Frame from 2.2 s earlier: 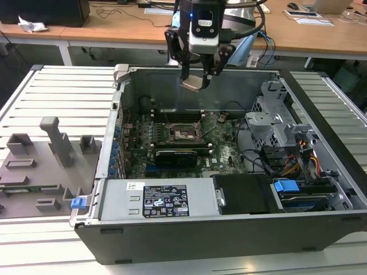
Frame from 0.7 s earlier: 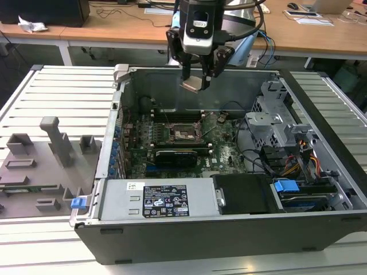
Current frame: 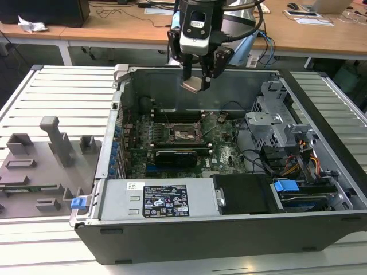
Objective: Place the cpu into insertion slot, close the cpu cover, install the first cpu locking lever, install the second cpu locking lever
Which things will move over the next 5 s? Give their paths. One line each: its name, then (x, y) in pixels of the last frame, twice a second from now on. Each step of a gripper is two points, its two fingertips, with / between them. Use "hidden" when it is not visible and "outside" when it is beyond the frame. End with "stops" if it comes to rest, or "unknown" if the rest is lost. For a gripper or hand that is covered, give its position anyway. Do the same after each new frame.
gripper: (203, 90)/(188, 82) (203, 91)/(188, 82) (201, 91)/(187, 82) (201, 92)/(187, 83) (201, 93)/(188, 83) (201, 94)/(187, 84) (200, 95)/(187, 86) stops

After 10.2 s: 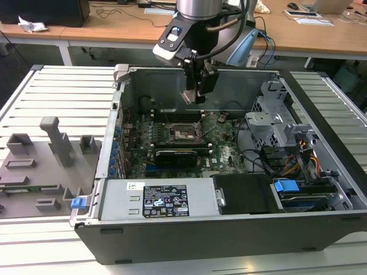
silver cpu chip: (192, 96) (192, 97) (192, 98) (192, 100) (192, 103) (191, 105) (191, 107) (191, 110) (191, 112) (191, 114) (190, 116)
gripper: (198, 104)/(191, 92) (198, 105)/(191, 94) (198, 106)/(191, 95) (198, 108)/(191, 96) (197, 111)/(191, 99) (197, 113)/(191, 101) (196, 115)/(192, 103) (195, 116)/(192, 104) (194, 120)/(192, 108) (193, 122)/(191, 110) (191, 125)/(189, 113)

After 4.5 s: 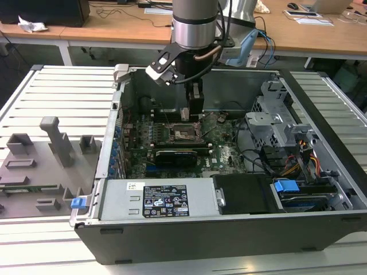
silver cpu chip: (191, 114) (190, 116) (189, 118) (189, 119) (189, 121) (188, 124) (188, 125) (187, 126) stops
gripper: (193, 122)/(191, 110) (191, 125)/(189, 113) (191, 127)/(189, 115) (191, 127)/(189, 115) (190, 128)/(189, 116) (190, 132)/(188, 120) (189, 134)/(188, 122) stops

